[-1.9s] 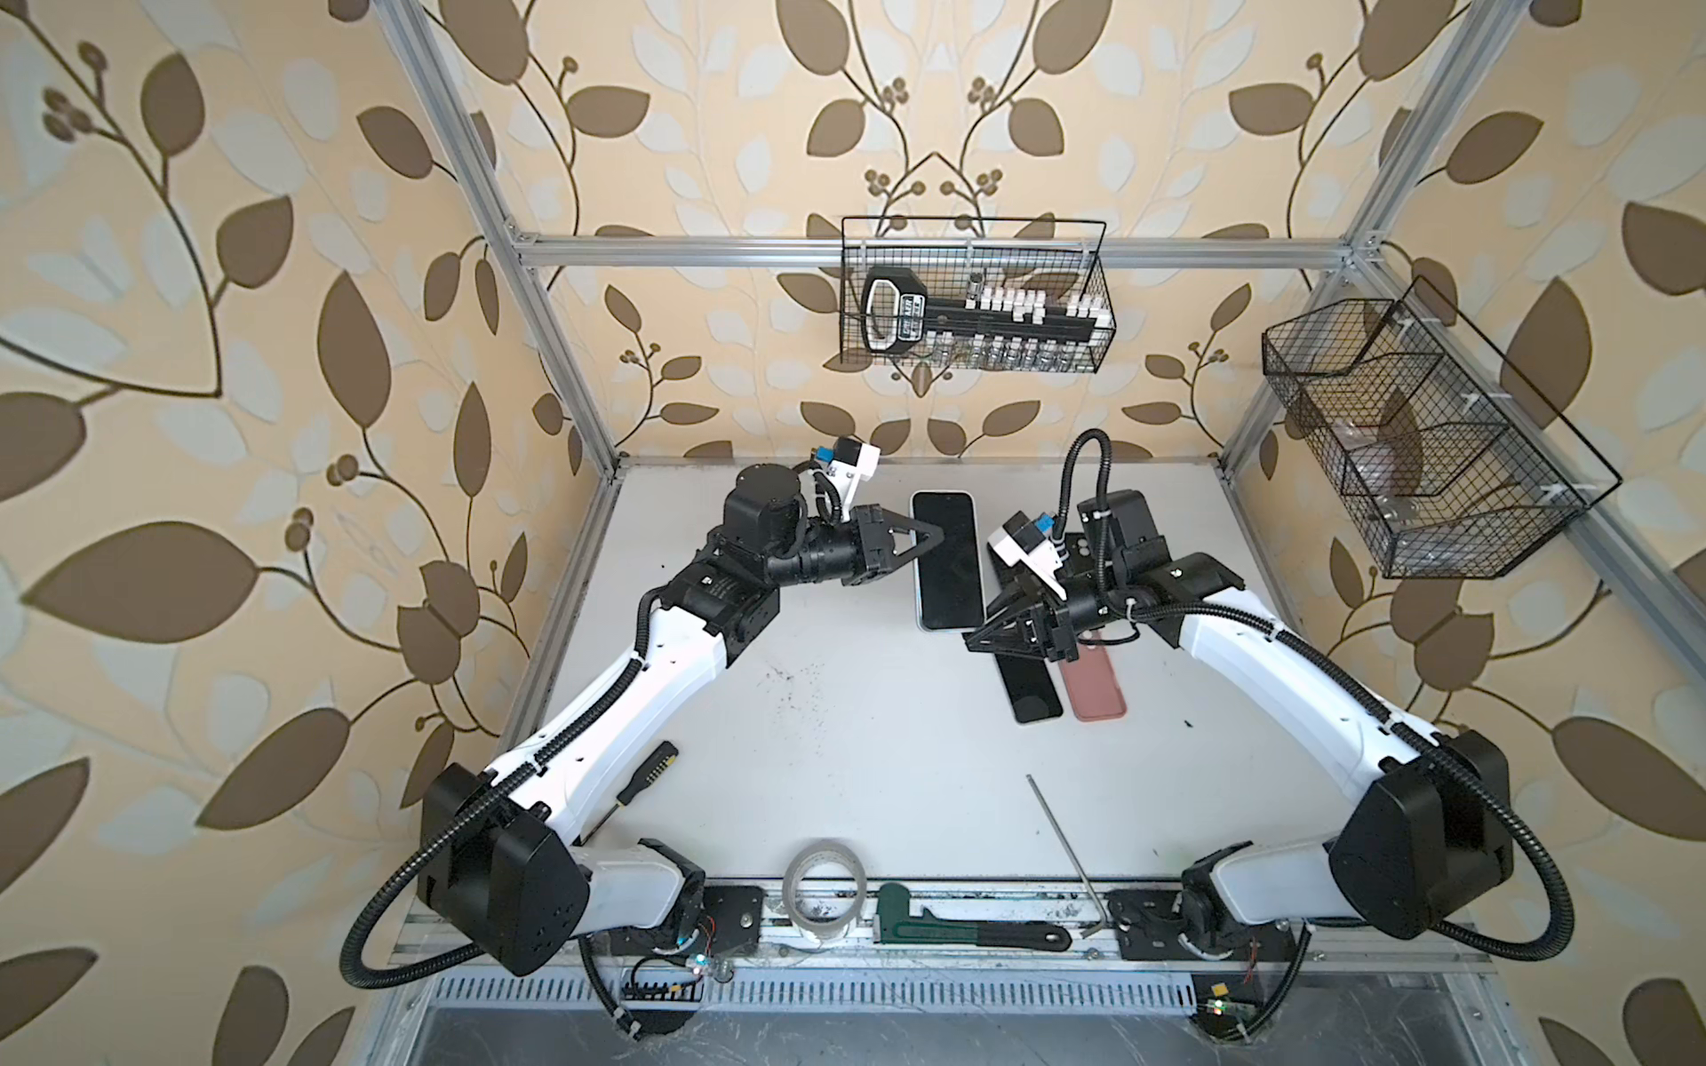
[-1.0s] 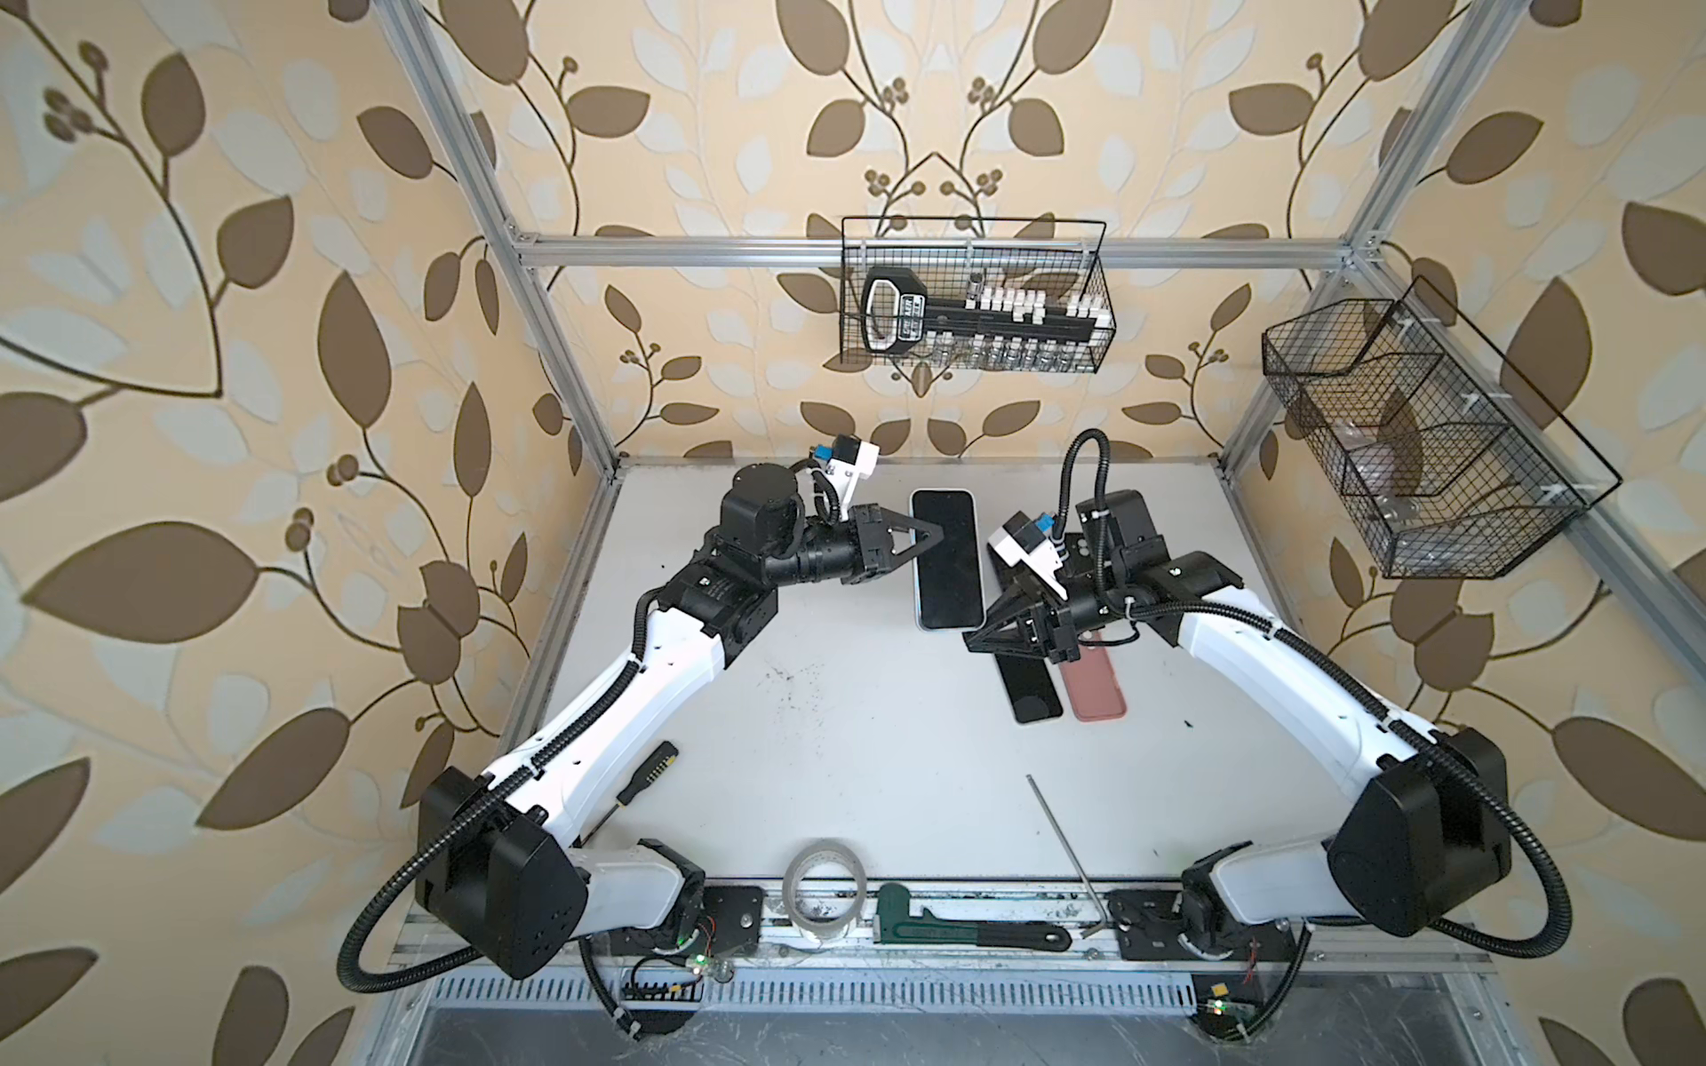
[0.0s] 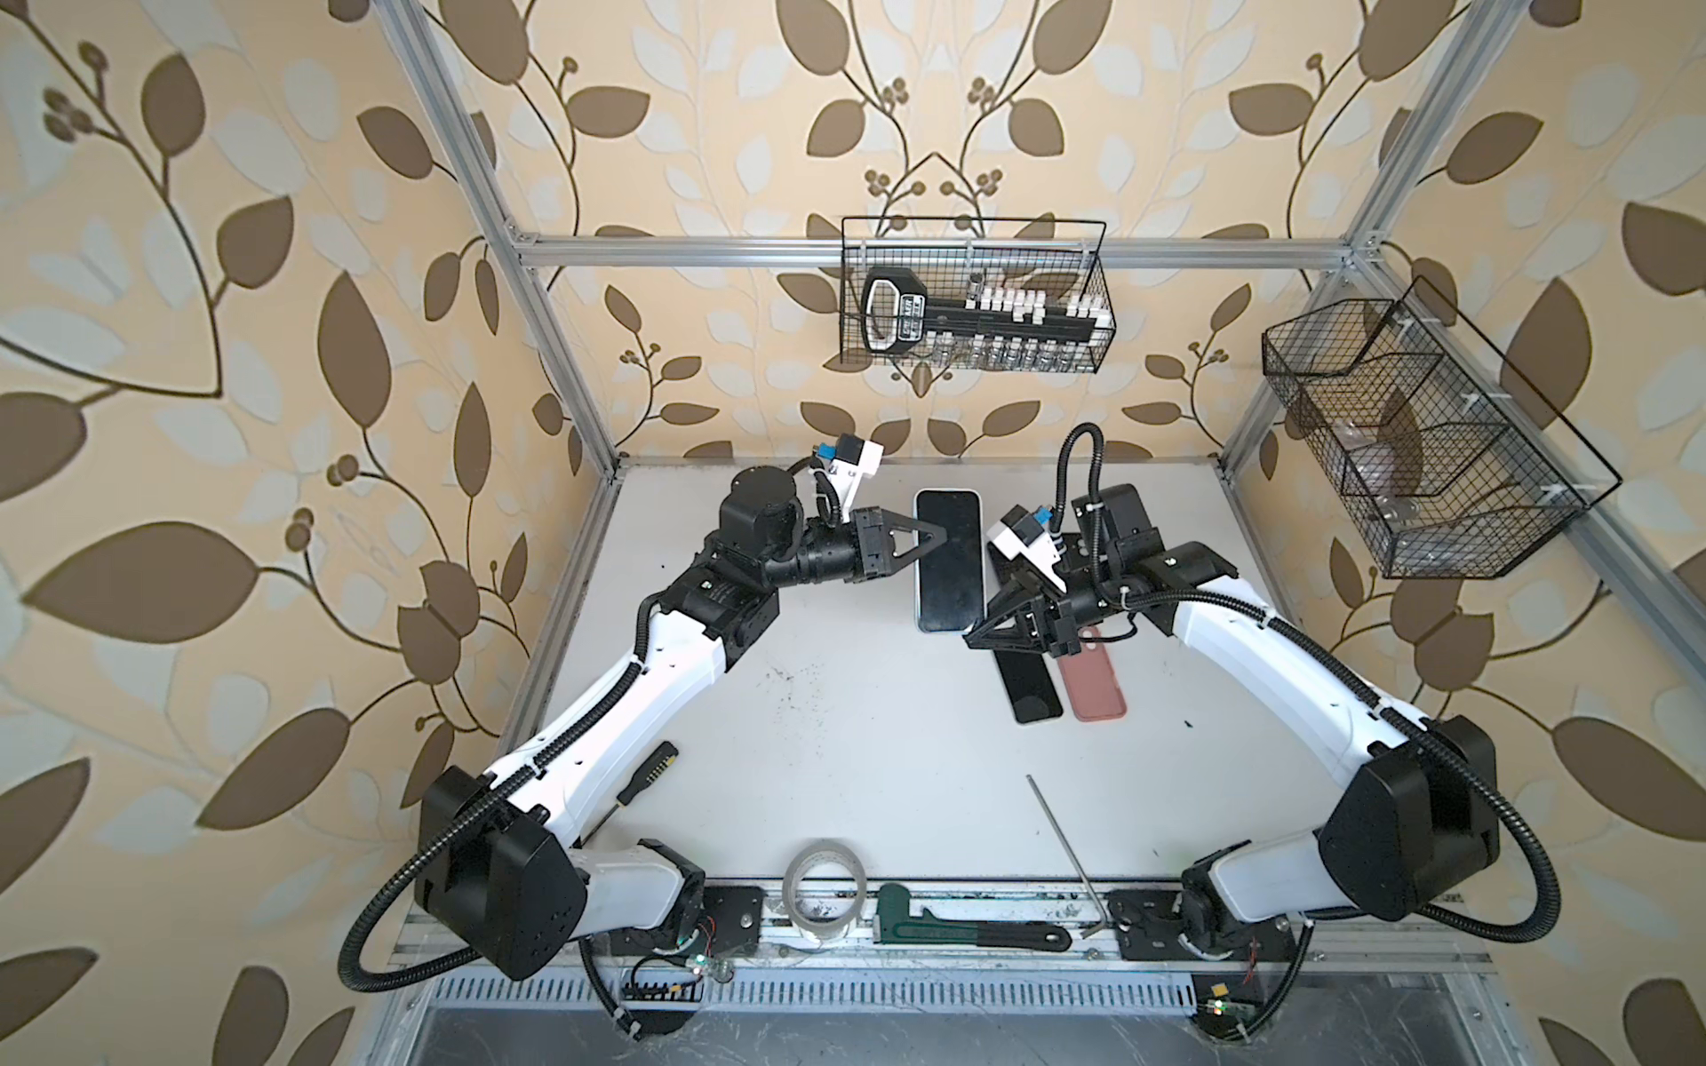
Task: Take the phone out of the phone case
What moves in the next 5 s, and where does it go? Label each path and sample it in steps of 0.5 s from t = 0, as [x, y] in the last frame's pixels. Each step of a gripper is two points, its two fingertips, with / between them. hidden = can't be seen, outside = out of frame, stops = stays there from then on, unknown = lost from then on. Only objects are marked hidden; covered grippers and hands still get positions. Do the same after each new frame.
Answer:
left gripper: [946, 533]/[938, 544] [933, 536]/[925, 547] [916, 535]/[910, 546] [910, 523]/[905, 534] [928, 504]/[922, 517] [952, 530]/[944, 538] [949, 530]/[941, 538] [949, 528]/[941, 536] [949, 526]/[941, 536] [945, 523]/[937, 534] [939, 516]/[933, 527]
right gripper: [965, 634]/[968, 645] [963, 626]/[979, 613] [963, 616]/[979, 609] [968, 600]/[969, 625] [976, 581]/[973, 608] [962, 629]/[962, 650] [946, 640]/[944, 653] [942, 637]/[941, 651] [941, 633]/[941, 646] stops

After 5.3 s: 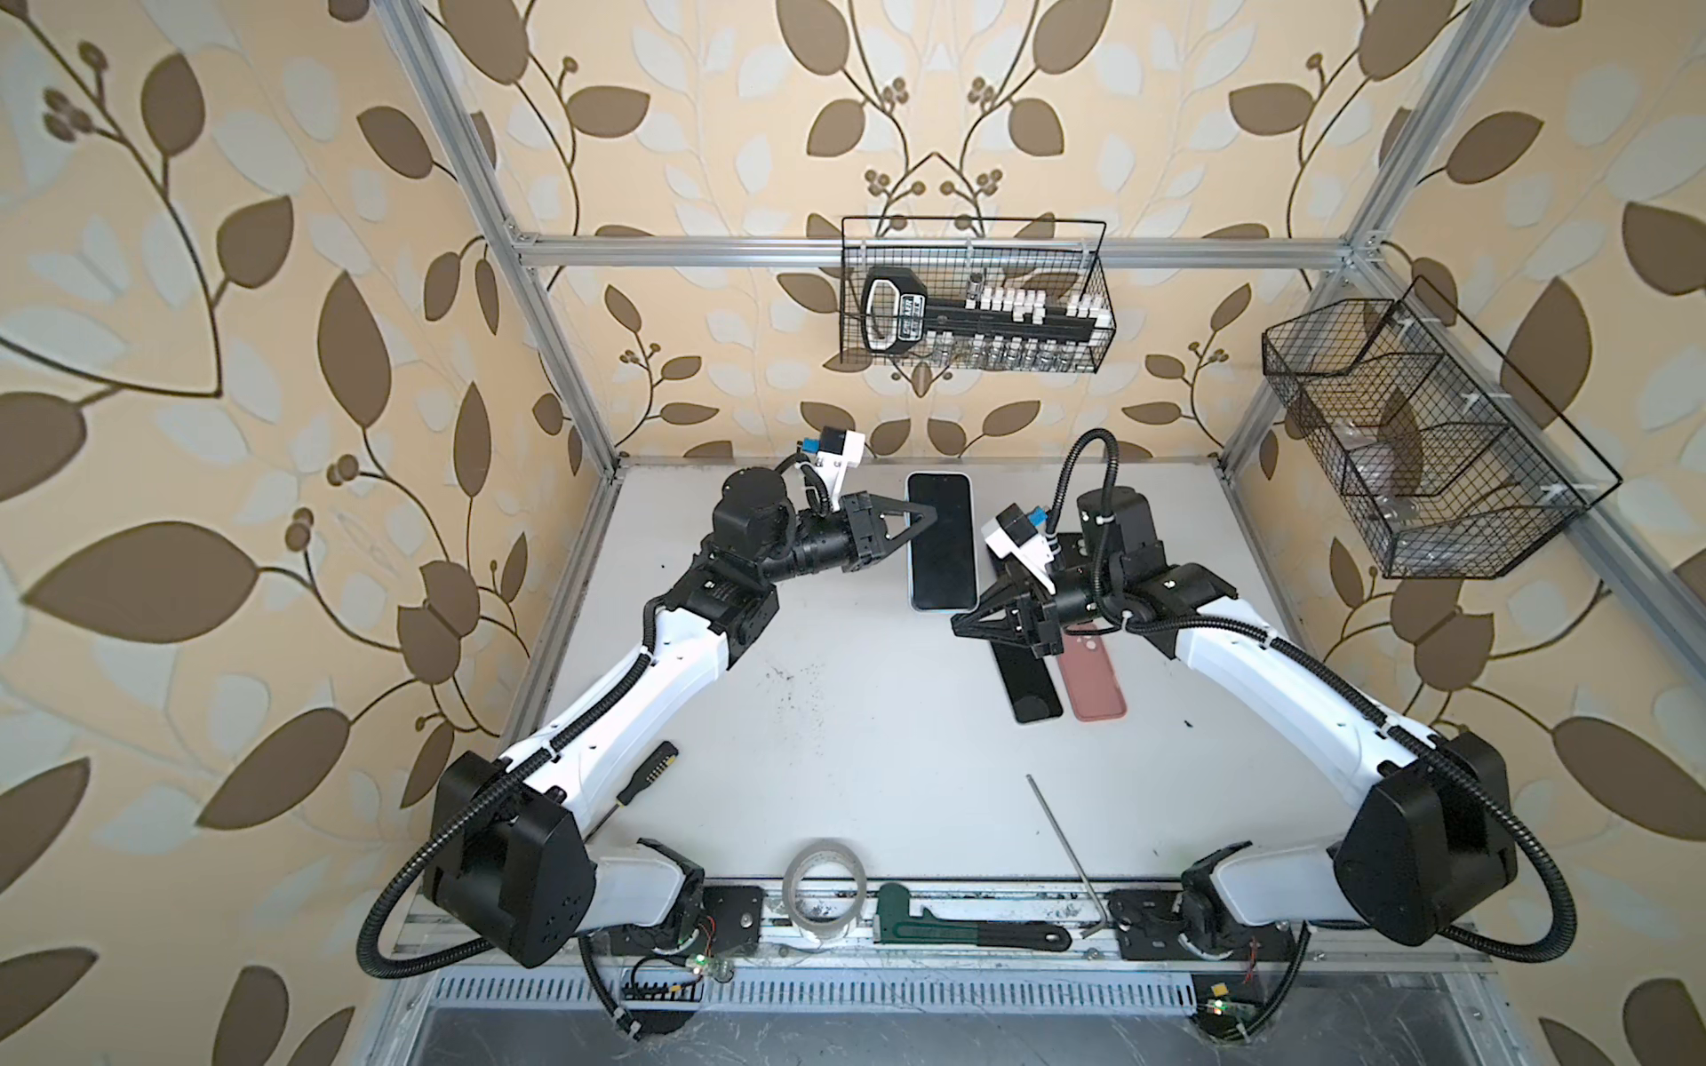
black phone in a light case: [941, 541] [923, 551] [907, 559] [903, 559] [900, 553] [896, 550] [889, 546] [890, 546] [906, 550] [920, 554] [920, 554]
left gripper: [936, 512]/[930, 522] [913, 524]/[908, 535] [895, 538]/[890, 549] [888, 543]/[883, 554] [884, 537]/[879, 548] [880, 534]/[874, 545] [873, 530]/[867, 541] [874, 530]/[869, 541] [890, 533]/[884, 544] [904, 536]/[898, 546] [904, 536]/[898, 546]
right gripper: [952, 618]/[954, 632] [963, 611]/[963, 630] [967, 601]/[961, 623] [949, 601]/[940, 613] [936, 601]/[929, 612] [931, 599]/[926, 608] [926, 595]/[922, 601] [930, 594]/[925, 600] [943, 600]/[935, 609] [953, 606]/[943, 619] [948, 610]/[938, 625]

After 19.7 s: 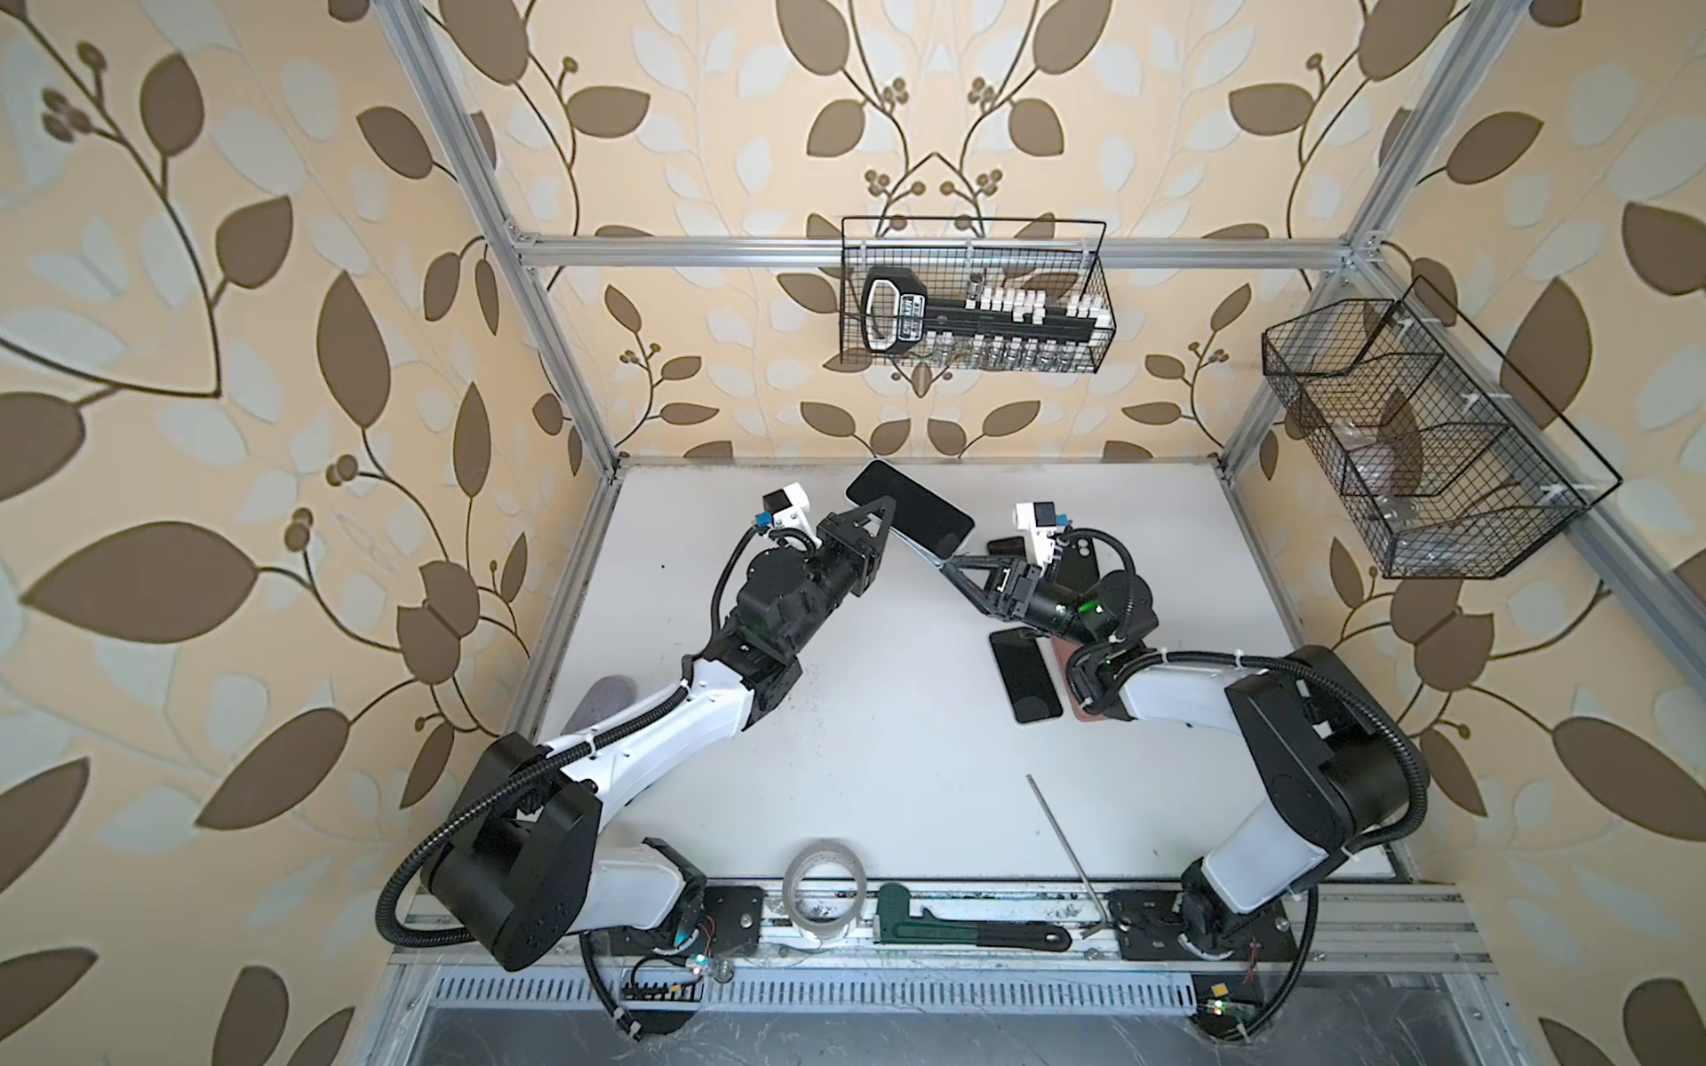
black phone in a light case: [909, 509] [898, 509] [909, 509] [926, 511] [938, 516] [947, 521] [948, 524] [944, 530] [940, 535] [931, 540] [921, 558]
left gripper: [890, 501]/[888, 512] [888, 509]/[885, 520] [901, 509]/[896, 520] [920, 513]/[914, 524] [937, 522]/[929, 531] [945, 529]/[937, 537] [949, 532]/[941, 540] [946, 541]/[938, 549] [943, 544]/[918, 569] [929, 545]/[896, 588] [939, 554]/[920, 607]
right gripper: [952, 557]/[941, 565] [954, 546]/[944, 554] [961, 544]/[948, 554] [980, 542]/[965, 556] [996, 543]/[980, 559] [1005, 546]/[993, 564] [1009, 548]/[1000, 569] [1005, 557]/[1000, 573] [1002, 555]/[996, 570] [993, 558]/[985, 571] [978, 581]/[968, 592]

